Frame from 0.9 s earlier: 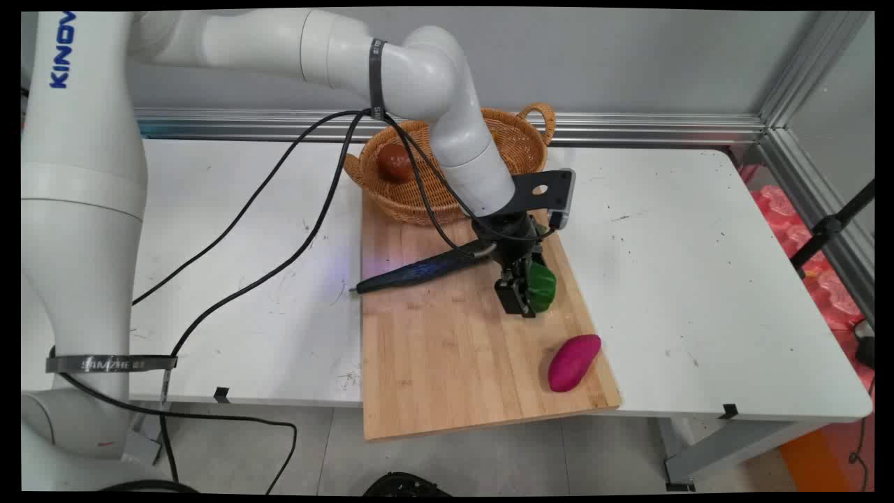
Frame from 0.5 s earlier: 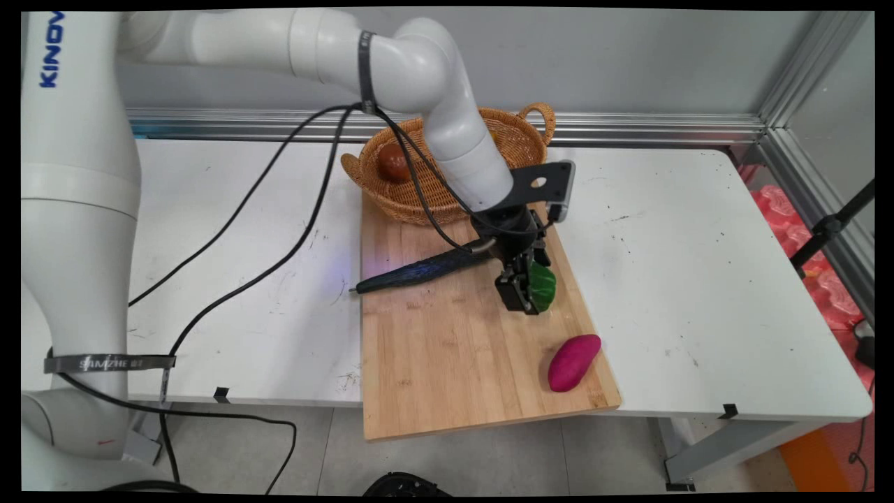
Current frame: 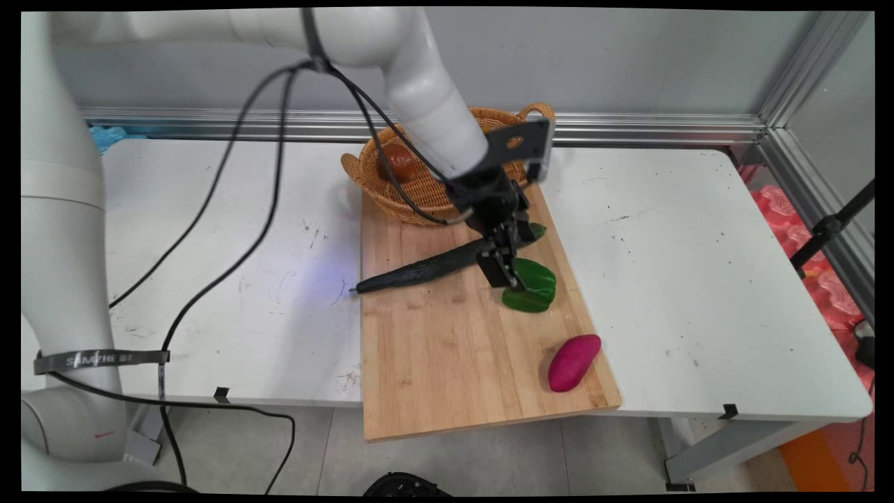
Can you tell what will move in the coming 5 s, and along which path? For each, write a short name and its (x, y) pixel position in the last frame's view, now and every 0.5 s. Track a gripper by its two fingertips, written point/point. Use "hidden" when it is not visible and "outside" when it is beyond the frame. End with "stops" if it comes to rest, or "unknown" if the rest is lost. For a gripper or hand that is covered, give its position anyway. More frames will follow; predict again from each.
yellow potato: hidden (476, 144) (476, 144) (476, 144) (476, 144) (476, 144) (476, 144) (476, 144) (476, 144) (478, 132) (482, 113)
black two-finger gripper: (517, 288)/(529, 240) (489, 250)/(498, 198) (427, 202)/(428, 152) (381, 144)/(371, 107) (388, 103)/(378, 81) (426, 96)/(420, 81) (458, 112)/(456, 98) (477, 134)/(475, 119) (485, 147)/(477, 132) (490, 140)/(478, 124) (493, 122)/(482, 105)

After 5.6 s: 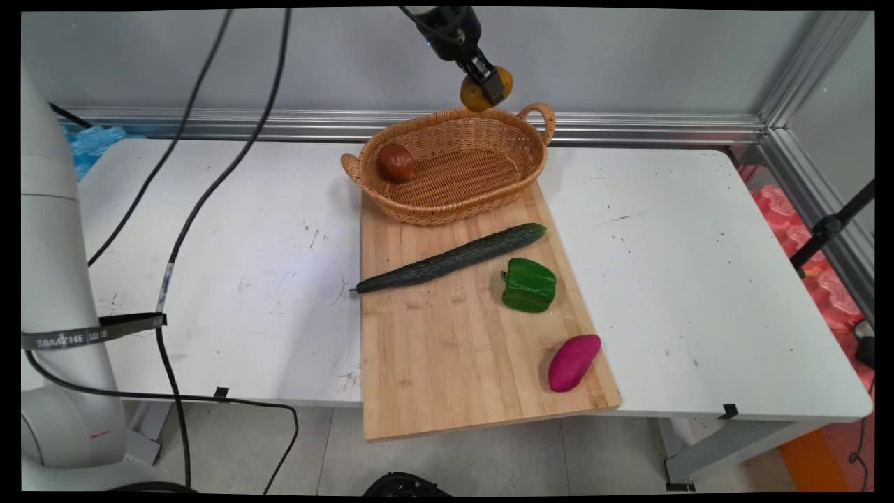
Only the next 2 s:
yellow potato: (486, 89) (488, 112) (469, 166) (455, 230) (455, 285)
black two-finger gripper: (497, 101)/(486, 82) (495, 128)/(485, 100) (470, 185)/(469, 147) (451, 250)/(458, 208) (450, 306)/(460, 263)

